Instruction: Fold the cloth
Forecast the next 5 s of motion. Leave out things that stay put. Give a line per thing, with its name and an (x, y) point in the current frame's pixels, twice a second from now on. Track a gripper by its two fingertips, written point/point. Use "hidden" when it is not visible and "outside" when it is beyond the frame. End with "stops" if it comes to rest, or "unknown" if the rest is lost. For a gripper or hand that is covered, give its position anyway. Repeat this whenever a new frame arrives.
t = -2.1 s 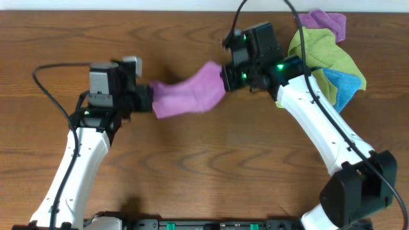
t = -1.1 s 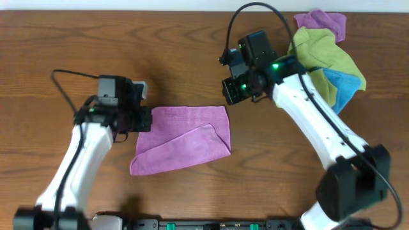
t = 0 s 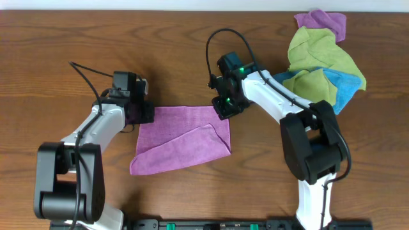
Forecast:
purple cloth: (181, 137) (180, 129) (179, 121) (182, 111) (190, 102) stops
robot's left gripper: (147, 113)/(148, 113) (146, 111)/(146, 111) (149, 100)/(149, 100) (147, 86)/(147, 86) (147, 82)/(147, 82) (144, 67)/(145, 67) (157, 75)/(157, 75) (167, 77)/(168, 77) (167, 78)/(167, 78) (168, 83)/(168, 83) (167, 88)/(168, 87)
robot's right gripper: (221, 116)/(221, 116) (221, 115)/(221, 115) (214, 108)/(214, 108) (222, 81)/(222, 81) (220, 80)/(231, 78) (224, 58)/(238, 55) (224, 100)/(235, 93) (221, 105)/(230, 99) (220, 108)/(229, 103) (215, 108)/(223, 104) (210, 105)/(216, 102)

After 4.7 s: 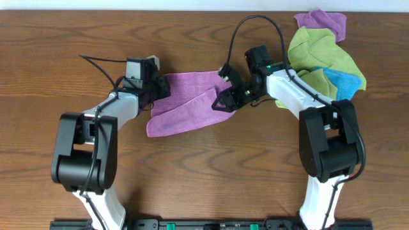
robot's left gripper: (168, 86)/(169, 86) (167, 88)/(168, 87) (167, 87)/(167, 87) (167, 87)/(168, 87) (167, 87)/(167, 87) (167, 87)/(167, 87) (167, 88)/(167, 88) (166, 91)/(167, 91) (166, 91)/(167, 91) (161, 86)/(161, 86) (157, 78)/(157, 78)
robot's right gripper: (213, 107)/(220, 103) (210, 107)/(217, 104) (210, 107)/(218, 102) (213, 104)/(213, 104) (222, 115)/(222, 115) (222, 126)/(236, 119) (224, 121)/(233, 115) (224, 98)/(224, 98) (228, 88)/(228, 88) (224, 81)/(224, 81) (221, 77)/(226, 76)

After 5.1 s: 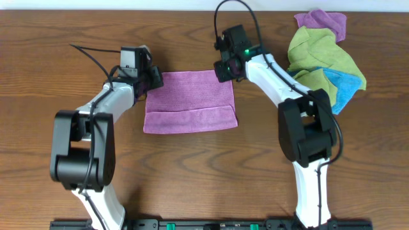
robot's left gripper: (157, 76)/(157, 75) (151, 98)/(151, 97) (146, 118)/(146, 118) (148, 111)/(152, 110) (147, 116)/(151, 115) (147, 114)/(151, 113) (146, 113)/(150, 112) (145, 113)/(151, 112) (153, 116)/(158, 114) (158, 116)/(158, 115) (159, 109)/(159, 109)
robot's right gripper: (218, 73)/(226, 70) (226, 87)/(237, 83) (232, 116)/(243, 111) (225, 114)/(234, 108) (224, 114)/(234, 108) (222, 118)/(231, 113) (226, 116)/(235, 112) (231, 116)/(240, 112) (231, 115)/(240, 111) (230, 114)/(240, 110) (232, 106)/(243, 102)

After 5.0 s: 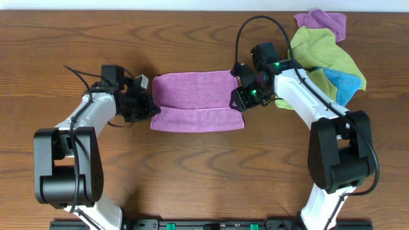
purple cloth: (196, 102) (196, 100) (196, 100) (196, 100) (196, 99) (196, 98) (196, 98) (196, 98) (194, 95) (190, 91) (193, 87)
robot's left gripper: (159, 109)/(159, 109) (159, 101)/(159, 101) (159, 101)/(159, 101) (159, 101)/(159, 101) (159, 101)/(159, 101) (159, 101)/(159, 101) (159, 101)/(159, 101) (159, 102)/(159, 101) (157, 95)/(157, 95) (148, 80)/(148, 80) (151, 71)/(152, 71)
robot's right gripper: (232, 106)/(243, 102) (233, 114)/(243, 110) (233, 121)/(242, 118) (231, 124)/(241, 121) (230, 119)/(238, 116) (230, 115)/(239, 113) (230, 108)/(238, 106) (233, 105)/(233, 105) (230, 93)/(230, 93) (226, 76)/(226, 76) (230, 63)/(230, 63)

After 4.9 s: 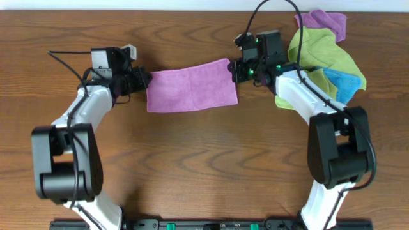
purple cloth: (193, 88) (194, 84) (194, 85) (195, 70) (194, 76) (193, 81) (192, 86) (194, 86) stops
robot's left gripper: (150, 75)/(151, 75) (152, 64)/(152, 64) (151, 64)/(151, 64) (151, 60)/(151, 59) (151, 70)/(151, 70) (149, 68)/(150, 68) (148, 80)/(149, 80) (151, 87)/(152, 88) (154, 62)/(154, 62) (153, 84)/(153, 84) (147, 87)/(148, 87)
robot's right gripper: (229, 66)/(229, 66) (230, 59)/(230, 59) (228, 61)/(228, 61) (231, 46)/(231, 46) (232, 67)/(232, 67) (227, 66)/(227, 66) (234, 82)/(234, 82) (237, 82)/(237, 82) (228, 56)/(228, 56) (230, 81)/(230, 81) (236, 80)/(236, 80)

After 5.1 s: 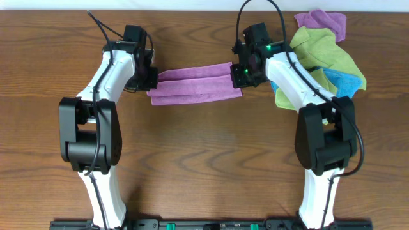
purple cloth: (196, 84) (196, 84) (196, 75) (196, 67) (197, 76) (197, 79) stops
robot's left gripper: (147, 87)/(148, 87) (149, 87)/(149, 87) (151, 60)/(151, 60) (150, 64)/(151, 64) (147, 80)/(148, 80) (148, 84)/(149, 84) (149, 83)/(150, 83) (146, 80)/(151, 80) (154, 60)/(154, 60) (153, 65)/(157, 65) (149, 73)/(154, 73)
robot's right gripper: (237, 82)/(237, 82) (236, 82)/(236, 82) (232, 49)/(232, 49) (230, 52)/(230, 52) (233, 68)/(233, 68) (236, 72)/(236, 72) (238, 80)/(238, 80) (230, 69)/(248, 68) (241, 47)/(241, 47) (230, 66)/(243, 62) (221, 74)/(234, 68)

